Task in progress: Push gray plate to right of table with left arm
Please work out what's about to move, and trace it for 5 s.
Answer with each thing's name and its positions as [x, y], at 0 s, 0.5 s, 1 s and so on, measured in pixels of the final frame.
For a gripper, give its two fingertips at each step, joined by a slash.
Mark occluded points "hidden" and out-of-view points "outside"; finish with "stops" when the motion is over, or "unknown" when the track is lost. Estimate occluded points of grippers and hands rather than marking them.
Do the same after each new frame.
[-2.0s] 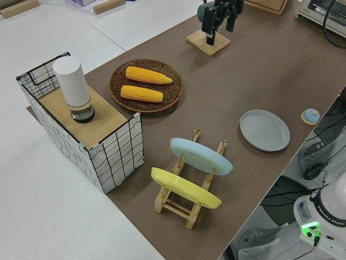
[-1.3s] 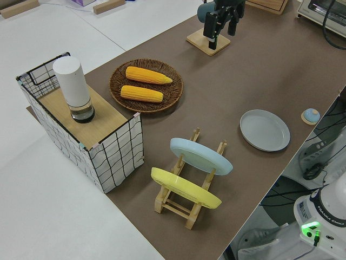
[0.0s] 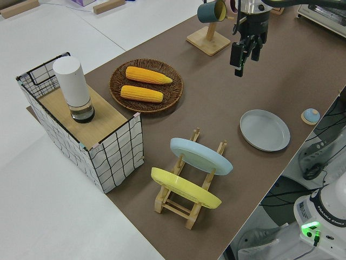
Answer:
gray plate: [265, 131] [265, 131] [265, 131] [265, 131] [265, 131] [265, 131] [262, 128] [256, 123] [256, 117] [261, 110] [267, 101]
black robot gripper: [238, 76]/[255, 60] [241, 95]/[257, 80] [244, 114]/[259, 100] [244, 128]/[258, 115] [239, 131]/[253, 119] [233, 133]/[247, 124] [231, 134]/[243, 126] [234, 131]/[240, 127] [239, 126]/[242, 124] [245, 120]/[247, 117] [252, 111]/[255, 108]

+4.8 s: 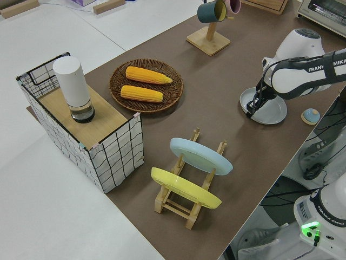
gray plate: [263, 106] [271, 93] [278, 85] [284, 78] [290, 71] [291, 68] [293, 64] [295, 62] [298, 60] stops
black robot gripper: [248, 116]/[251, 113] [258, 104]/[261, 101] [266, 96]/[269, 93] [274, 89]/[276, 86] [281, 82]/[284, 79] [283, 79]/[286, 76] [285, 76]/[288, 73] [288, 75]/[292, 69] [290, 74]/[296, 66] [291, 73]/[298, 62] [290, 70]/[297, 59]

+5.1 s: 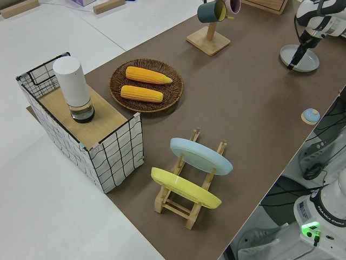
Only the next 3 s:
black robot gripper: [289, 69]/[297, 58] [265, 52]/[276, 42] [241, 35]/[255, 26] [223, 28]/[238, 19] [215, 39]/[232, 27] [208, 45]/[226, 32] [199, 50]/[220, 37]

